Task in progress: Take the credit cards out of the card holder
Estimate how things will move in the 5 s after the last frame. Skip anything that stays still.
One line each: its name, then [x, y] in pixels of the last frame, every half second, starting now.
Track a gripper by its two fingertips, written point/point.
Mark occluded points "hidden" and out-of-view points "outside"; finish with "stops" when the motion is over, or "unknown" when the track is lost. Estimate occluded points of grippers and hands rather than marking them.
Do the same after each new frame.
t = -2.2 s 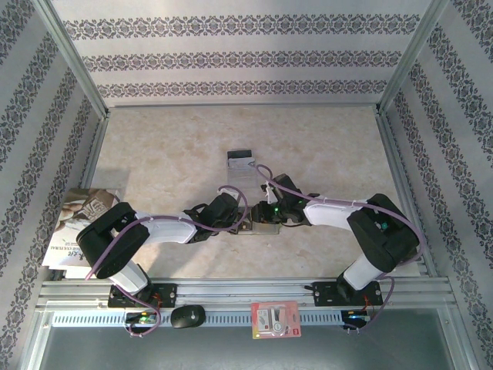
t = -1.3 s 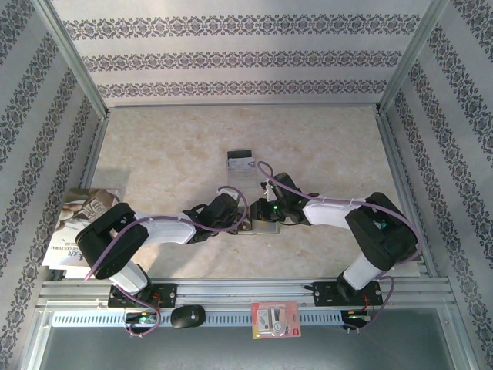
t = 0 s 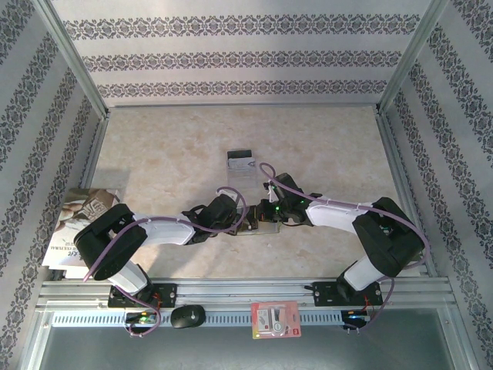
black credit card: [249, 218] [249, 218] [251, 217] [261, 212] [260, 200] [247, 183] [240, 181] [240, 181] [246, 164] [245, 155] hidden
robot's left gripper: [234, 219]/[239, 220] [234, 219]/[239, 220] [234, 219]/[239, 220] [229, 217]/[239, 221] [226, 194]/[236, 197] [233, 189]/[237, 191] [234, 185]/[235, 187] [234, 186]/[234, 186] [243, 156]/[243, 156] [240, 150]/[240, 150] [235, 152]/[235, 152]
robot's right gripper: [257, 214]/[257, 214] [254, 217]/[260, 218] [255, 216]/[255, 216] [268, 210]/[268, 210] [263, 195]/[263, 195] [252, 178]/[252, 178] [247, 180]/[247, 180] [244, 183]/[245, 182] [268, 186]/[271, 186] [271, 188]/[274, 189] [273, 189]/[276, 190]

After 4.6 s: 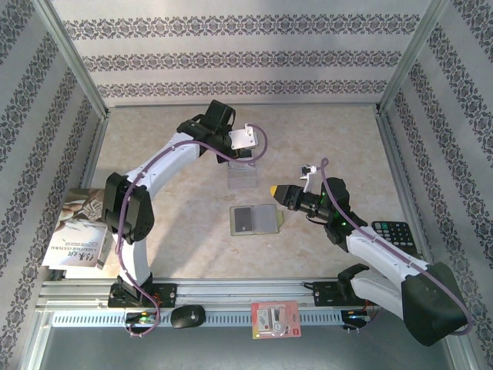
robot's left gripper: [238, 149]/[238, 149] [235, 152]/[235, 152] [237, 156]/[237, 156] [237, 152]/[237, 152] [237, 148]/[237, 154] [235, 132]/[238, 144] [212, 114]/[230, 126] [192, 192]/[208, 193] [187, 198]/[203, 196] [190, 200]/[204, 198] [207, 209]/[218, 209]
robot's right gripper: [272, 188]/[275, 189] [273, 189]/[276, 190] [274, 188]/[277, 189] [275, 187]/[278, 188] [275, 187]/[278, 188] [274, 187]/[279, 189] [255, 203]/[262, 203] [239, 223]/[249, 217] [235, 225]/[243, 217] [239, 222]/[239, 222] [242, 217]/[242, 217]

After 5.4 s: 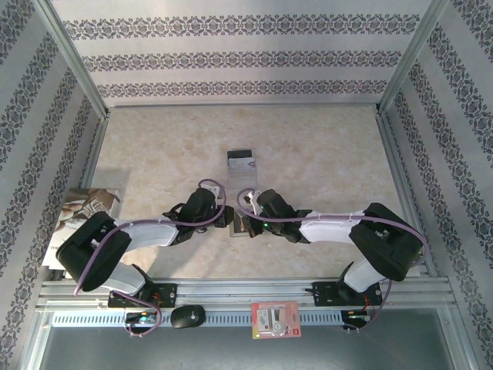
robot's left gripper: [229, 212]/[233, 213] [232, 216]/[236, 216] [235, 219]/[236, 219] [238, 219]/[239, 219] [238, 219]/[240, 219] [248, 214]/[251, 215] [266, 225]/[268, 226] [251, 211]/[255, 212] [239, 218]/[243, 219] stops
robot's right gripper: [243, 221]/[243, 221] [246, 220]/[246, 220] [252, 218]/[252, 218] [267, 210]/[273, 209] [245, 213]/[250, 212] [268, 206]/[273, 207] [278, 203]/[284, 204] [263, 208]/[269, 208] [256, 221]/[261, 221] [259, 215]/[266, 215] [247, 215]/[251, 216]

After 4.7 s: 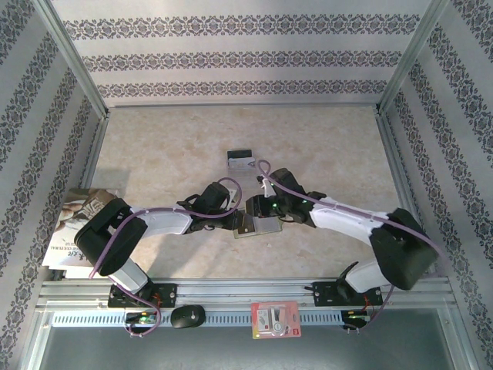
robot's right gripper: [246, 208]/[252, 208] [248, 215]/[252, 215] [250, 218]/[254, 218] stops

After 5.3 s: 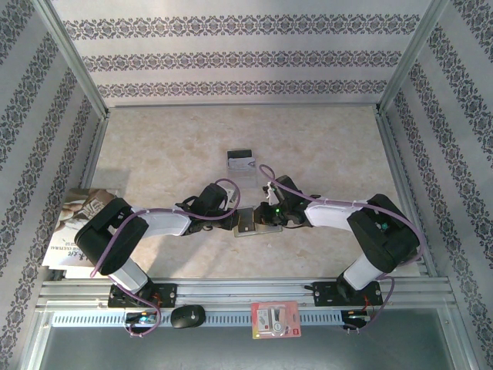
second black credit card: [246, 220] [246, 220] [246, 220] [247, 220] [248, 219] [247, 219] [247, 219] [247, 219] [247, 219] [255, 218] [260, 218]
robot's right gripper: [254, 219]/[256, 219] [253, 220]/[256, 220] [251, 220]/[255, 220] [254, 220]/[254, 220] [261, 219]/[262, 220] [258, 217]/[264, 217] [256, 218]/[264, 216] [254, 220]/[262, 218] [252, 221]/[262, 218] [257, 219]/[267, 215] [267, 216]/[278, 213]

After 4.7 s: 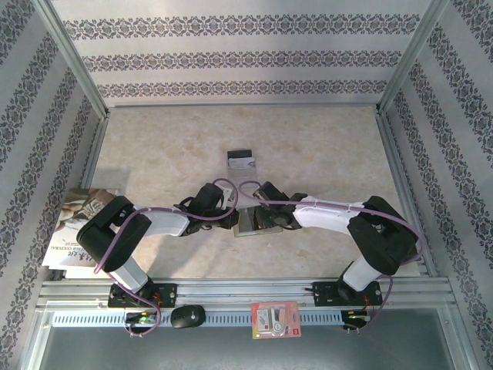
second black credit card: [260, 217] [260, 218] [260, 218] [260, 218] [260, 218] [260, 218] [260, 211] [258, 193] [254, 183] [251, 178] [247, 179]
robot's left gripper: [238, 217]/[238, 217] [232, 219]/[234, 219] [247, 215]/[249, 215] [249, 218]/[252, 218] [251, 217]/[252, 217] [252, 217]/[253, 217] [245, 215]/[248, 215] [243, 197]/[248, 198] [240, 180]/[243, 182] stops
robot's right gripper: [264, 218]/[274, 214] [265, 211]/[275, 208] [261, 214]/[269, 213] [262, 214]/[270, 214] [262, 214]/[270, 214] [259, 217]/[266, 217] [265, 212]/[266, 212] [264, 195]/[264, 195] [258, 181]/[258, 181] [255, 177]/[255, 177] [251, 178]/[251, 178]

